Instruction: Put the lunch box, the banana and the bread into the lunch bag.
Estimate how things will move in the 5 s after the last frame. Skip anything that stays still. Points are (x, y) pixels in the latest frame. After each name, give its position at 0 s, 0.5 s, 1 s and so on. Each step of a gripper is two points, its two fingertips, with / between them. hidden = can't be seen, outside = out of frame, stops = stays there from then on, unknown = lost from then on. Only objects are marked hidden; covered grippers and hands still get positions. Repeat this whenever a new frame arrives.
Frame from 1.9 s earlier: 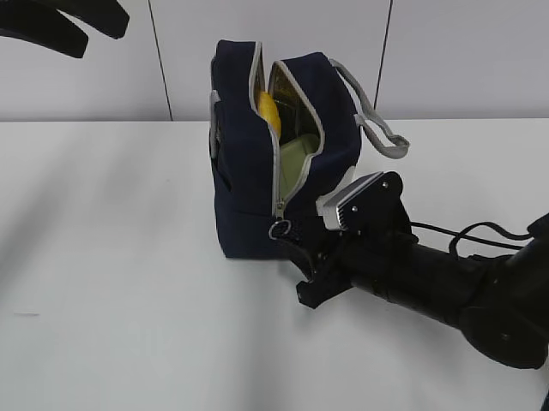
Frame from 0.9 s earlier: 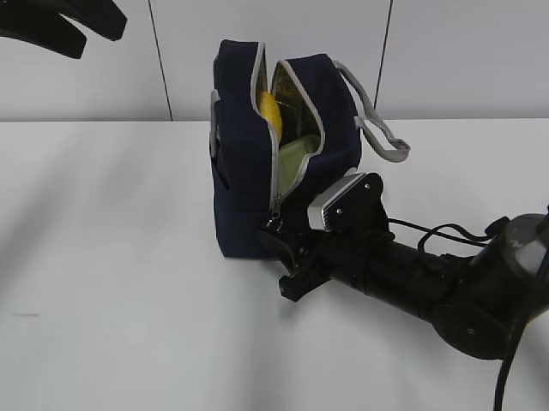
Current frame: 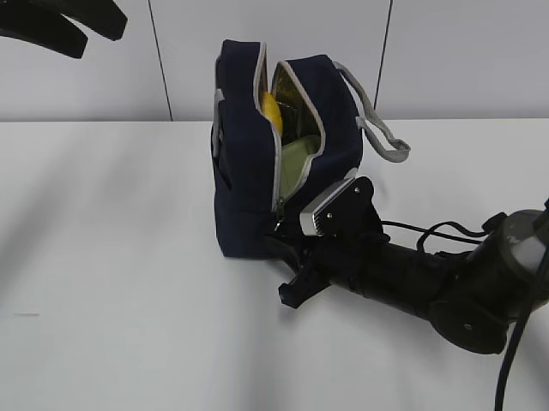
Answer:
navy lunch bag: (280, 152) (281, 152) (281, 152) (281, 152) (281, 152) (281, 152) (281, 152) (279, 150) (271, 144) (271, 145) (272, 148)
robot's left gripper: (87, 50)/(121, 30) (87, 49)/(121, 30) (87, 49)/(121, 30) (88, 49)/(121, 30) (88, 49)/(121, 29) (88, 49)/(121, 29) (88, 49)/(121, 29) (90, 48)/(123, 27) (91, 47)/(124, 26) (92, 43)/(125, 22) (97, 39)/(129, 17)
robot's right gripper: (253, 256)/(262, 247) (257, 252)/(260, 250) (274, 259)/(277, 257) (267, 255)/(277, 246) (270, 252)/(270, 252) (274, 248)/(274, 247) (266, 232)/(266, 232) (262, 195)/(262, 194) (237, 138)/(237, 137) (231, 122)/(231, 122) (254, 131)/(255, 130)

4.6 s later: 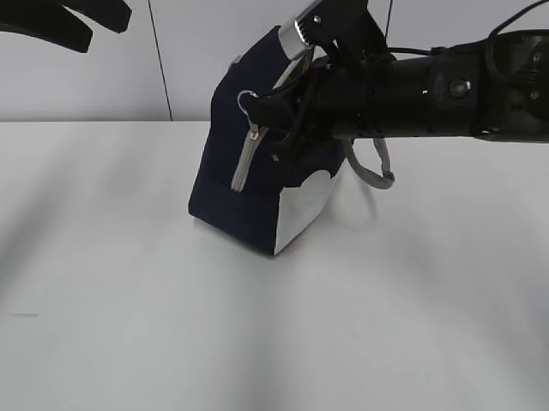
navy lunch bag: (271, 146) (272, 149) (274, 144) (272, 142) (272, 141) (271, 138) (272, 139) (274, 139) (277, 146) (274, 155) (267, 162)
robot's left gripper: (93, 43)/(125, 22) (98, 36)/(130, 14) (103, 44)/(134, 25) (160, 95)/(183, 91) (198, 113)/(219, 119) (211, 117)/(231, 124) (229, 115)/(235, 117) (243, 124)/(244, 124) (250, 150)/(251, 150) (246, 173)/(246, 173) (237, 195)/(237, 195)
robot's right gripper: (233, 119)/(233, 118) (265, 129)/(265, 129) (261, 109)/(261, 109) (250, 92)/(250, 92) (251, 92)/(252, 92) (238, 75)/(238, 75) (236, 82)/(236, 82) (241, 50)/(242, 49) (253, 37)/(253, 37) (238, 34)/(239, 34) (235, 26)/(235, 26)

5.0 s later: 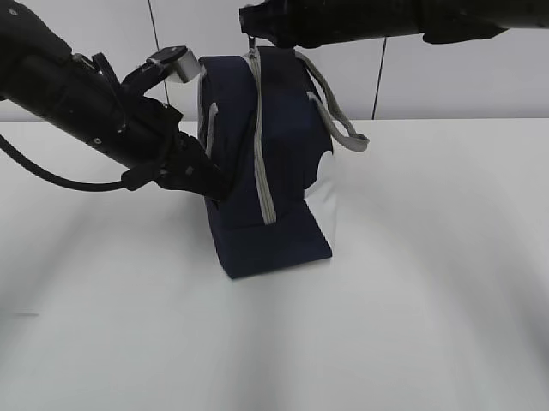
navy lunch bag: (267, 162) (256, 171) (249, 178) (243, 186) (243, 186) (245, 186) (244, 186) (244, 186) (245, 186) (245, 185) (243, 182)
robot's left gripper: (237, 195)/(237, 195) (218, 202)/(218, 202) (198, 214)/(198, 214) (177, 214)/(177, 214) (177, 212)/(177, 212) (180, 197)/(185, 199) (155, 150)/(177, 155) (141, 20)/(172, 16) (199, 45)/(226, 33) (223, 80)/(249, 73) (226, 86)/(243, 81)
robot's right gripper: (235, 26)/(235, 26) (233, 29)/(234, 29) (233, 51)/(233, 51) (244, 68)/(244, 68) (248, 71)/(248, 71) (253, 72)/(253, 72) (250, 74)/(250, 74) (250, 75)/(250, 75) (252, 80)/(253, 80) (250, 68)/(250, 69) (248, 61)/(248, 61)

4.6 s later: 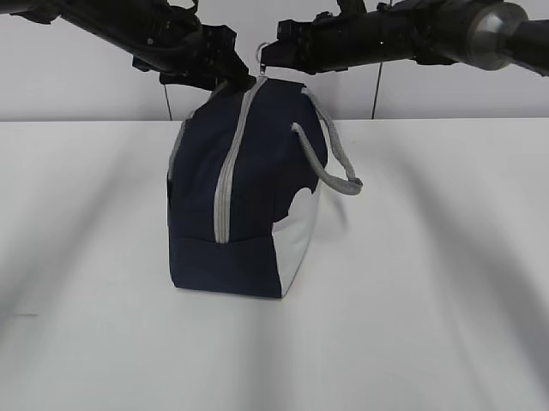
navy lunch bag: (244, 185) (243, 181) (242, 177) (240, 174) (239, 170) (237, 169) (236, 172) stops
robot's left gripper: (223, 84)/(249, 77) (229, 85)/(240, 82) (236, 78)/(237, 78) (237, 78)/(238, 78) (232, 59)/(233, 59) (231, 56)/(233, 56) (229, 55)/(233, 54) (208, 63)/(229, 60) (173, 64)/(206, 63) (128, 37)/(165, 33) (58, 36)/(99, 33)
robot's right gripper: (248, 62)/(249, 62) (248, 62)/(248, 62) (249, 61)/(250, 61) (259, 49)/(259, 49) (258, 48)/(258, 48) (258, 69)/(258, 69) (258, 70)/(259, 71) (238, 16)/(255, 28) outside outside outside

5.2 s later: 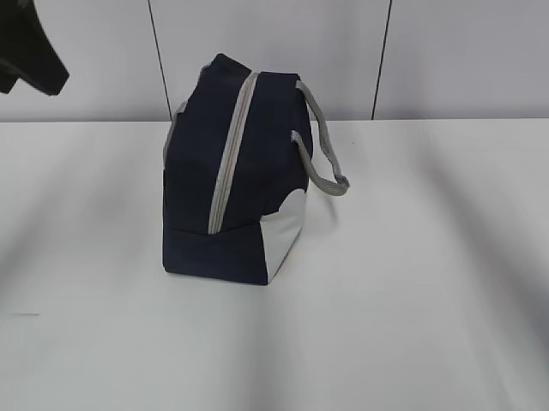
robot's left gripper: (21, 82)/(63, 80) outside outside outside outside stops
robot's right gripper: outside (275, 6)/(306, 25) (287, 124)/(319, 132) (270, 143)/(302, 145) (265, 148)/(297, 149) (265, 148)/(297, 149) (277, 138)/(309, 138) (296, 144)/(327, 138) (359, 241)/(386, 218) (474, 319)/(500, 284) outside

